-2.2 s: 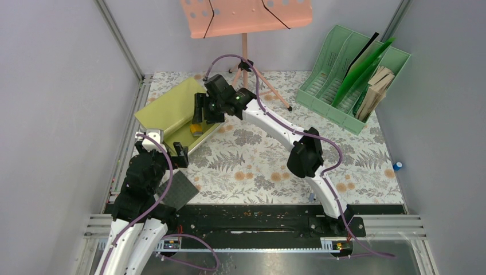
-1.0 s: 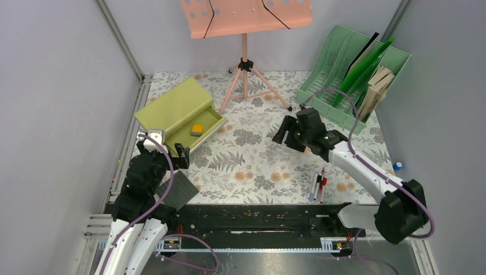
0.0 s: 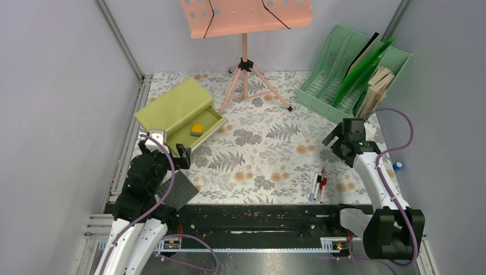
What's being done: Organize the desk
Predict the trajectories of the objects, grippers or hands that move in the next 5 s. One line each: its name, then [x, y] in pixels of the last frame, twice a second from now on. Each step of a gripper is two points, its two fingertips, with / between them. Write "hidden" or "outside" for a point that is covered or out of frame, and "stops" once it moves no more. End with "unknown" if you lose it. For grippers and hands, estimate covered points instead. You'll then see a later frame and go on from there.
robot's right gripper: [328, 144]/[345, 158] [353, 141]/[366, 160] [377, 147]/[385, 167] [378, 151]/[387, 169] [382, 154]/[389, 173] [400, 153]/[411, 171] [399, 157]/[410, 173] [396, 158]/[405, 172] [398, 159]/[404, 169] [401, 164]/[404, 170] [400, 164]/[404, 169]

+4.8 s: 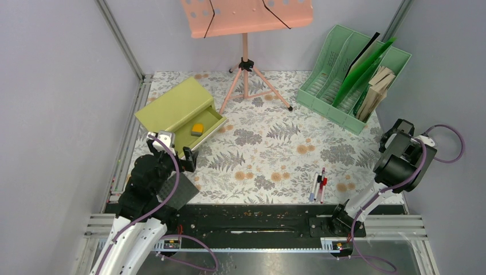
robot's right gripper: [401, 164]/[404, 170] [399, 165]/[402, 170] [402, 168]/[405, 174] [406, 159]/[409, 165] [387, 159]/[390, 166] [361, 156]/[364, 162] [337, 142]/[342, 147] [306, 132]/[312, 135] [275, 121]/[282, 122] [250, 121]/[257, 120] [218, 114]/[225, 113]

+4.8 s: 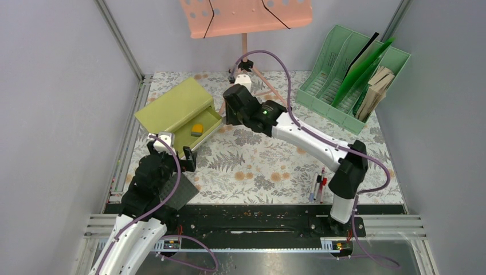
small blue-capped glue stick: [226, 120] [199, 114] [200, 120] [204, 123] [208, 126] stops
robot's left gripper: [173, 148]/[196, 151] [174, 148]/[197, 151] [175, 148]/[197, 151] [176, 148]/[198, 152] [174, 148]/[197, 152] [176, 150]/[198, 155] [193, 162]/[211, 163] [204, 171]/[220, 167] [215, 178]/[233, 174] [224, 171]/[241, 169] [225, 163]/[241, 162]
robot's right gripper: [227, 116]/[235, 115] [200, 110]/[207, 109] [201, 116]/[208, 115] [195, 117]/[212, 114] [217, 132]/[236, 128] [257, 154]/[277, 152] [294, 166]/[315, 170] [302, 175]/[321, 179] [307, 182]/[322, 184] [309, 180]/[321, 183] [310, 184]/[316, 185]

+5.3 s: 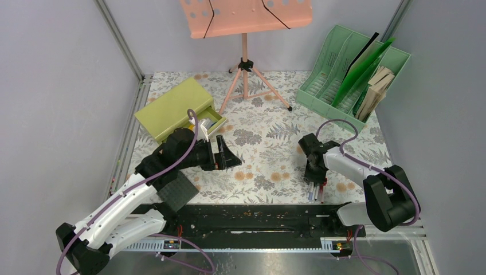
white marker with blue cap: [312, 187] [310, 185] [304, 182] [289, 177] [272, 176] [258, 176] [256, 178] [253, 178] [243, 167] [221, 143] [208, 129]
robot's left gripper: [225, 163]/[241, 161] [223, 164]/[239, 163] [215, 164]/[233, 164] [224, 173]/[240, 171] [243, 183]/[254, 180] [253, 184]/[259, 183] [257, 186]/[258, 186] [256, 186]/[257, 186] [243, 173]/[244, 173] [220, 148]/[222, 149] [196, 133]/[198, 134]
robot's right gripper: [309, 183]/[315, 185] [312, 184]/[312, 184] [306, 176]/[306, 176] [286, 177]/[286, 177] [266, 175]/[266, 175] [257, 174]/[257, 174] [254, 176]/[254, 176] [252, 174]/[265, 179] [272, 176]/[288, 178] [276, 185]/[294, 188] [276, 186]/[294, 189]

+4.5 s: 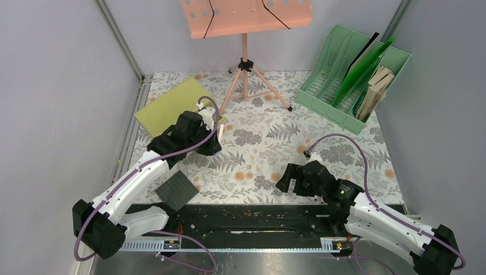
white marker with blue cap: [219, 141] [207, 128] [212, 133] [216, 137] hidden hidden hidden [238, 164] stops
yellow-green upper drawer: [194, 132] [194, 132] [194, 132] [193, 131] [187, 126] [184, 124] [180, 119] stops
robot's left gripper: [219, 147]/[220, 148] [195, 133]/[197, 134] [208, 141]/[209, 142] [211, 149]/[212, 150] [191, 143]/[193, 143] [187, 137]/[189, 137] [219, 150]/[220, 150] [227, 166]/[240, 170] [222, 160]/[239, 165] [206, 157]/[221, 154] [196, 158]/[200, 151]

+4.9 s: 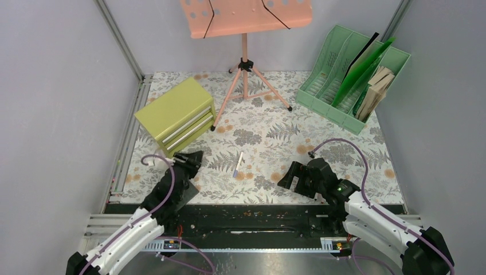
robot's left gripper: [197, 158]/[201, 151] [190, 144]/[191, 137] [182, 129]/[198, 125] [178, 126]/[200, 131] [164, 126]/[190, 135] [166, 127]/[191, 136] [167, 131]/[192, 139] [167, 131]/[192, 139] [169, 131]/[194, 139] [177, 136]/[200, 142] [177, 137]/[200, 143]
robot's right gripper: [278, 184]/[294, 190] [278, 183]/[293, 190] [252, 161]/[267, 165] [205, 137]/[216, 143] [186, 131]/[193, 139] [183, 133]/[188, 139] [183, 133]/[187, 137] [177, 131]/[179, 134] [182, 136]/[184, 138] [185, 140]/[187, 142] [188, 143]/[190, 145]

